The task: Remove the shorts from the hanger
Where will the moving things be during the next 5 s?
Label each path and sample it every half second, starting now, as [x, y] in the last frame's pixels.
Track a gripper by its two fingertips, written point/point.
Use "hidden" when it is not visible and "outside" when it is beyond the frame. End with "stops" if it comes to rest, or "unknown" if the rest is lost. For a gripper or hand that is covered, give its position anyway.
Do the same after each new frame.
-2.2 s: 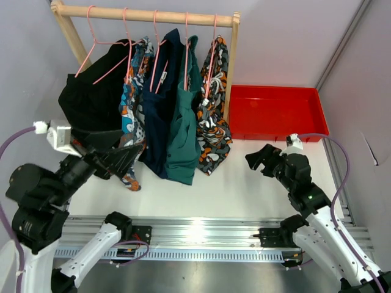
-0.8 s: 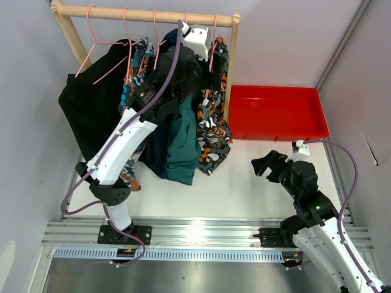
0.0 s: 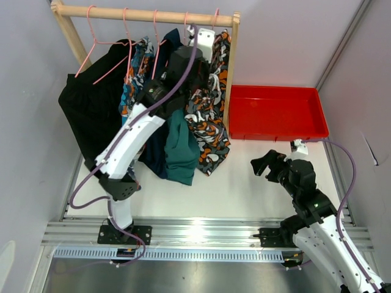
orange camouflage shorts: [210, 110] [182, 113] [173, 147] [165, 163] [170, 167] [201, 161] [200, 175] [203, 178] [278, 111] [306, 89] [299, 100]
teal green shorts: [183, 119] [172, 122] [180, 118] [182, 116] stops
pink wire hanger: [209, 58] [171, 58] [165, 111] [158, 129] [160, 137] [179, 146] [181, 129] [175, 112] [160, 111] [168, 111] [200, 79]
robot's left gripper: [204, 70]/[204, 70] [165, 77]/[165, 77] [159, 142]/[159, 142] [153, 142]/[153, 142] [152, 146]/[152, 146] [165, 171]/[165, 171] [162, 171]/[162, 171] [174, 127]/[174, 127] [157, 137]/[157, 137] [165, 138]/[165, 138] [203, 86]/[203, 86]
robot's right gripper: [252, 161]/[269, 165] [247, 156]/[263, 158] [231, 138]/[246, 127] [216, 139]/[230, 127] [219, 126]/[219, 126] [267, 95]/[267, 95] [258, 97]/[258, 97] [226, 131]/[226, 131] outside [279, 53]/[296, 63] [269, 101]/[287, 109]

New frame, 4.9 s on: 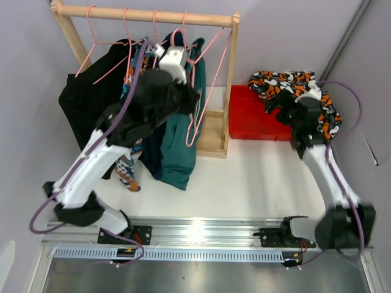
teal green shorts: [183, 116] [183, 116] [183, 116] [182, 116] [181, 117] [182, 117] [179, 116] [170, 110] [157, 156] [151, 172] [147, 181]
pink wire hanger: [199, 82] [207, 62] [217, 55] [217, 67] [215, 69] [208, 69] stops
pink wire hanger: [185, 61] [185, 61] [185, 61] [185, 61] [183, 61] [185, 61] [182, 60] [167, 51] [155, 116] [153, 139] [153, 154]
robot's left gripper: [198, 95]/[198, 95] [201, 69]/[201, 69] [219, 63]/[219, 63] [208, 77]/[223, 80] [161, 57]/[183, 60] [174, 68]/[193, 71] [181, 68]/[181, 68] [164, 60]/[164, 60] [144, 127]/[144, 127] [142, 165]/[142, 165] [141, 167]/[141, 167]
robot's right gripper: [267, 103]/[284, 112] [273, 125]/[290, 130] [269, 135]/[286, 140] [267, 137]/[284, 142] [258, 144]/[274, 147] [259, 145]/[276, 149] [258, 147]/[275, 151] [256, 146]/[273, 150] [242, 148]/[257, 143] [206, 163]/[219, 148] [206, 148]/[222, 135]

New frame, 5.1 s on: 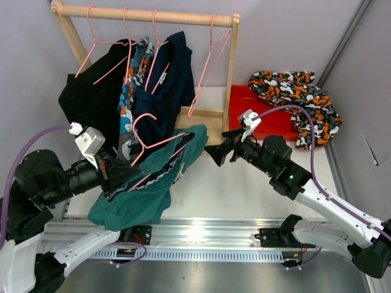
teal green shorts: [147, 182] [145, 182] [163, 174] [171, 182] [230, 132] [275, 91] [273, 96] stops
pink wire hanger: [153, 156] [155, 157] [159, 146] [156, 136] [153, 147] [159, 146] [173, 113] [192, 71] [198, 65] stops
robot's left gripper: [141, 168]/[141, 168] [142, 169]/[142, 169] [148, 168]/[148, 168] [148, 160]/[148, 160] [152, 163]/[152, 163] [152, 167]/[152, 167] [170, 122]/[170, 122] [199, 68]/[199, 68] [202, 65]/[204, 65] [163, 64]/[182, 66] [137, 71]/[156, 71]
robot's right gripper: [205, 147]/[222, 134] [198, 137]/[198, 137] [235, 111]/[235, 111] [205, 142]/[205, 142] [249, 89]/[249, 89] [288, 21]/[299, 25] [256, 111]/[275, 118] [258, 147]/[276, 150] [257, 151]/[274, 154] [252, 154]/[269, 157] [251, 156]/[268, 159]

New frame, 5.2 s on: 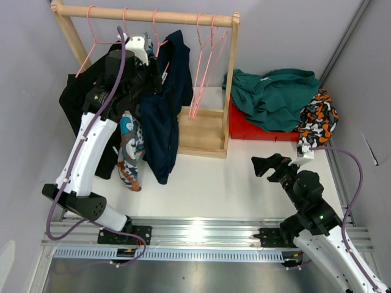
navy blue shorts: [164, 103] [161, 106] [151, 123] [150, 165] [157, 174] [160, 176] [164, 174] [190, 169] [205, 167] [214, 166] [201, 176]
blue and orange patterned shorts: [134, 113] [134, 113] [133, 113] [139, 110] stops
pink wire hanger: [159, 60] [153, 58] [139, 84] [146, 139] [150, 155] [151, 161] [153, 162] [172, 150] [185, 142] [178, 124] [166, 114]
robot's left gripper: [145, 78]/[160, 79] [152, 77]/[152, 77] [136, 89]/[136, 89] [142, 163]/[142, 163] [145, 171]/[145, 171] [144, 179]/[144, 179] [145, 179]/[145, 179] [154, 174]/[154, 174] [163, 173]/[163, 173] [163, 168]/[163, 168] [161, 158]/[161, 158]
robot's right gripper: [253, 157]/[270, 160] [254, 160]/[271, 162] [251, 154]/[269, 154] [213, 160]/[227, 148] [206, 152]/[223, 140] [209, 139]/[229, 129] [213, 127]/[213, 127] [240, 121]/[240, 121] [264, 116]/[264, 116] [277, 118]/[277, 119] [243, 138]/[243, 138]

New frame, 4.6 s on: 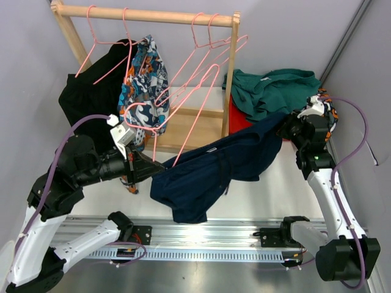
navy blue shorts: [217, 166] [196, 179] [249, 130] [286, 96] [279, 103] [276, 105] stops
pink wire hanger: [193, 62] [195, 63] [196, 64] [197, 65] [198, 65] [197, 65] [197, 65] [196, 66] [196, 67] [197, 67] [200, 67]
pink wire hanger: [176, 119] [163, 113] [133, 111] [130, 105] [153, 84] [170, 64] [180, 61] [179, 65] [183, 66] [176, 66] [186, 66]
robot's left gripper: [163, 167]/[163, 167] [157, 153]/[157, 153] [126, 144]/[126, 144] [134, 145]/[134, 145] [160, 117]/[160, 117] [172, 74]/[172, 74] [179, 78]/[184, 78] [143, 87]/[165, 90] [122, 79]/[146, 78] [112, 72]/[137, 70] [127, 69]/[130, 69]
robot's right gripper: [277, 120]/[277, 120] [233, 145]/[233, 145] [268, 81]/[269, 81] [303, 28]/[312, 33] [270, 116]/[285, 128] [277, 119]/[292, 130] [274, 132]/[289, 142] [261, 136]/[277, 145] [257, 139]/[274, 146] [258, 144]/[276, 151] [258, 146]/[276, 153]

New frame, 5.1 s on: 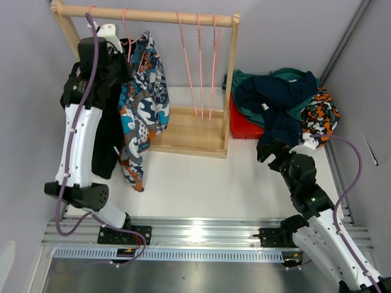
blue and orange patterned shorts: [142, 109] [145, 107] [130, 103] [140, 158] [167, 170] [172, 173] [173, 167] [196, 162] [208, 162] [211, 186] [265, 125]
pink wire hanger: [187, 66] [182, 66] [181, 66] [184, 66] [179, 66] [185, 66] [183, 66] [183, 66] [183, 66] [178, 66] [184, 64]
pink wire hanger: [133, 55] [132, 53] [114, 49] [154, 132] [171, 140] [173, 138] [174, 135] [184, 133] [164, 116] [121, 101] [150, 122]
robot's left gripper: [130, 69]/[131, 69] [133, 69]/[133, 69] [112, 64]/[112, 64] [142, 148]/[142, 148] [150, 160]/[150, 160] [153, 157]/[153, 157] [152, 156]/[152, 156] [159, 163]/[159, 163] [161, 165]/[161, 165] [133, 137]/[133, 137] [150, 151]/[150, 151]
robot's right gripper: [258, 146]/[276, 153] [258, 148]/[276, 155] [255, 146]/[272, 151] [241, 141]/[258, 133] [238, 136]/[253, 124] [226, 141]/[239, 128] [229, 133]/[229, 133] [266, 107]/[266, 107] [265, 104]/[265, 104] [227, 144]/[227, 144] [286, 62]/[286, 62]

